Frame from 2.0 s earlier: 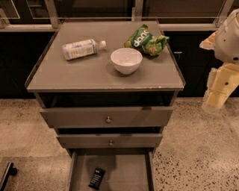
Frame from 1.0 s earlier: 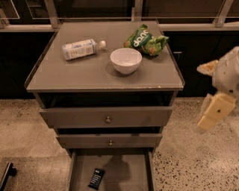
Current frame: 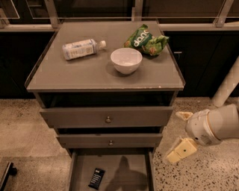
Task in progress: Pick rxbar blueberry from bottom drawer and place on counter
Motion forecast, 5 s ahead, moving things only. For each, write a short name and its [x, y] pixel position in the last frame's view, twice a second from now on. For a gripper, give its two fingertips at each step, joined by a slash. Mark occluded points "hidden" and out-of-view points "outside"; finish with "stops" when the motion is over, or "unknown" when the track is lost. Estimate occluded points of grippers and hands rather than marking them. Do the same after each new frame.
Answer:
robot gripper: [176, 114]/[167, 161] [169, 127]/[155, 172] [153, 150]/[134, 190] [155, 148]/[134, 188] [153, 151]/[132, 190] [146, 160]/[127, 190] [144, 159]/[120, 190] [139, 159]/[117, 190] [131, 160]/[110, 190] [124, 161]/[103, 190] [122, 160]/[102, 190]

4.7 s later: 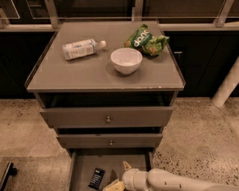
robot gripper: [124, 162]/[103, 190] [121, 160]/[101, 189] [118, 158]/[100, 187] [115, 157]/[98, 186] [111, 158]/[95, 187] [108, 156]/[92, 186] [105, 155]/[89, 184] [103, 155]/[87, 185] [101, 158]/[85, 188] [99, 160]/[84, 190] [98, 159]/[83, 190]

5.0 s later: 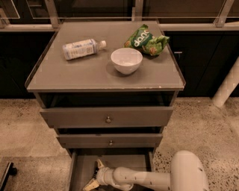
dark blue rxbar snack bar: [97, 179] [97, 179] [97, 179] [97, 179] [97, 179] [97, 179] [97, 179] [97, 178] [97, 177] [97, 175] [98, 174]
robot gripper: [98, 159]/[83, 190] [97, 159]/[83, 190] [97, 162]/[85, 190] [98, 162]/[87, 190] [98, 162]/[89, 190] [99, 163]/[89, 190] [99, 163]/[89, 190] [99, 163]/[89, 190] [98, 163]/[89, 188] [97, 165]/[90, 184] [96, 166]/[91, 181]

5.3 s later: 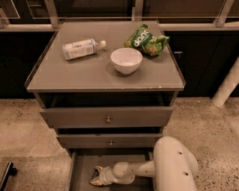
dark blue rxbar snack bar: [97, 175] [100, 175] [102, 174] [109, 175] [112, 175] [109, 171] [108, 166] [109, 160] [110, 155] [107, 141] [106, 131]
robot gripper: [96, 167]/[90, 182] [98, 166]/[93, 182] [100, 165]/[95, 181] [107, 165]/[101, 182] [111, 165]/[104, 182] [107, 160]/[101, 179] [104, 154]/[100, 175] [104, 149]/[101, 170] [103, 143]/[101, 165] [99, 130]/[99, 153] [97, 119]/[97, 143]

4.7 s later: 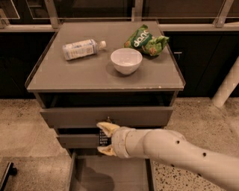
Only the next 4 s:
dark blue rxbar snack bar: [106, 136] [106, 128] [98, 114] [84, 95] [69, 79] [67, 73] [64, 66] [64, 67] [66, 70]
robot gripper: [97, 125]/[97, 148] [96, 117]/[97, 141] [86, 103]/[91, 128] [69, 86]/[80, 111] [53, 70]/[68, 95] [52, 64]/[66, 88] [50, 58]/[64, 81] [51, 59]/[64, 82] [52, 63]/[66, 85]

